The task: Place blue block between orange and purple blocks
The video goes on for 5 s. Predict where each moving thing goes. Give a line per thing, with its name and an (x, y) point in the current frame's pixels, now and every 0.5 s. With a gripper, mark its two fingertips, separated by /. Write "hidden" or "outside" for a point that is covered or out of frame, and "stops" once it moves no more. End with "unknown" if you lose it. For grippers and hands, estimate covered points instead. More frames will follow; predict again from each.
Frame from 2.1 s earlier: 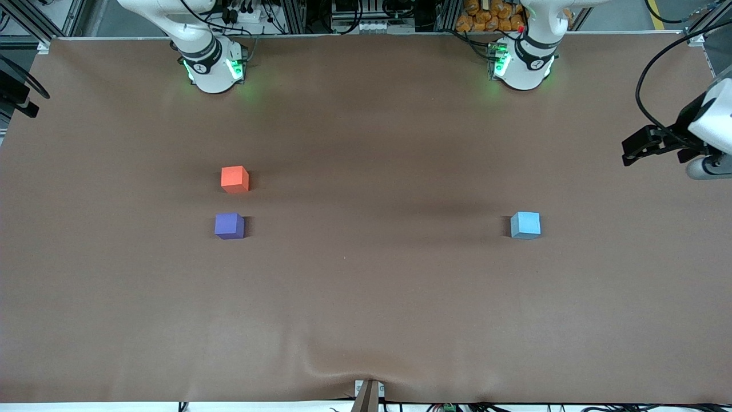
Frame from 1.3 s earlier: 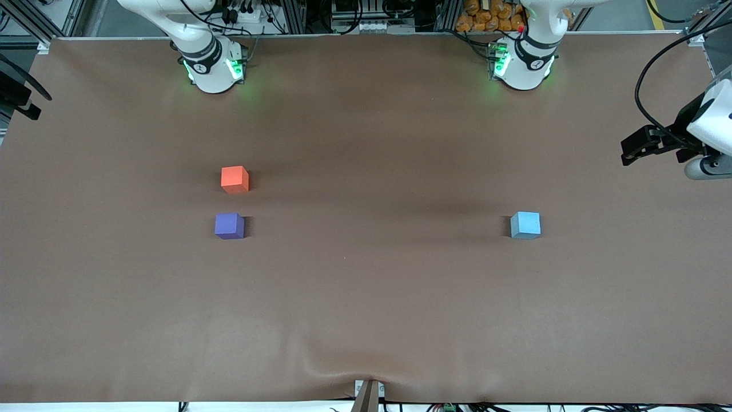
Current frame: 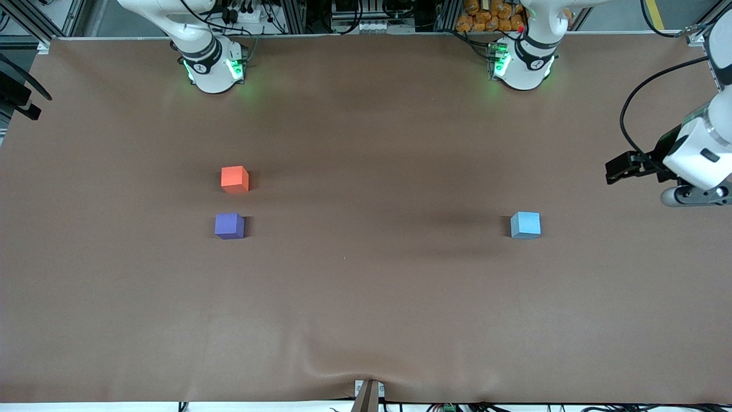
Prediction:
light blue block: (526, 224) (526, 224) (526, 224) (526, 224) (518, 226) (506, 230) hidden hidden hidden (326, 196) (326, 196)
robot's left gripper: (610, 180)/(657, 177) (568, 210)/(607, 209) (527, 220)/(559, 221) (511, 225)/(541, 226) (514, 223)/(532, 224) (477, 228)/(496, 232) (371, 208)/(390, 212) (318, 190)/(336, 193) (311, 193)/(340, 197) (354, 216)/(392, 214) (509, 225)/(553, 221)
robot's right gripper: outside/(37, 116) outside/(37, 116) outside/(38, 116) outside/(38, 116) outside/(38, 116) outside/(38, 116) outside/(39, 116) outside/(40, 117) (52, 158)/(99, 156) (189, 217)/(227, 206) (260, 200)/(293, 193)

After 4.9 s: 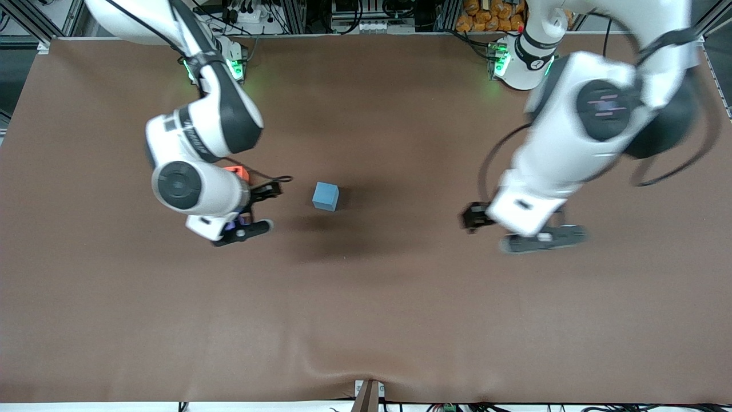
light blue block: (326, 196) (326, 196) (326, 196) (328, 196) (294, 201) (250, 196) (230, 193) (232, 199) stops
robot's left gripper: (473, 229)/(516, 223) (583, 206)/(631, 204) (600, 175)/(646, 171) (605, 159)/(651, 155) (618, 154)/(665, 150) (618, 153)/(666, 149) (620, 154)/(667, 149) (621, 154)/(668, 149) (618, 158)/(666, 154) (614, 163)/(661, 160) (616, 167)/(664, 163)
robot's right gripper: (241, 204)/(275, 194) (304, 188)/(336, 186) (311, 191)/(340, 190) (320, 192)/(341, 193) (294, 193)/(313, 195) (226, 188)/(245, 187) (217, 187)/(235, 184) (221, 196)/(239, 194) (221, 198)/(241, 195) (203, 200)/(234, 196) (109, 195)/(144, 193)

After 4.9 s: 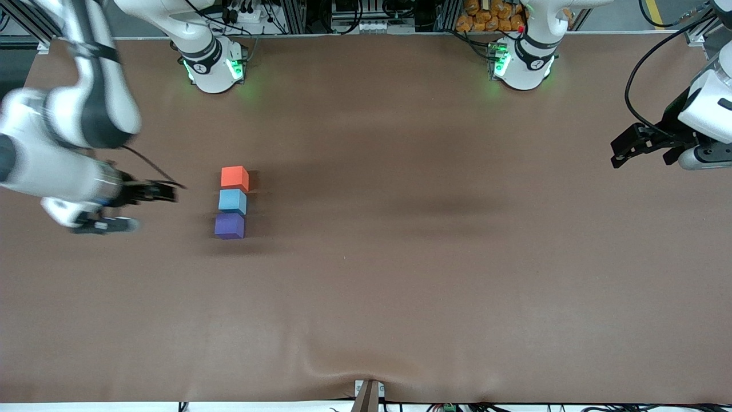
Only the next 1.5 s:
robot's left gripper: (615, 165)/(663, 161) (616, 167)/(664, 164) (620, 143)/(669, 140) unknown
robot's right gripper: (137, 200)/(172, 198) (53, 158)/(93, 157) (8, 129)/(57, 132) unknown

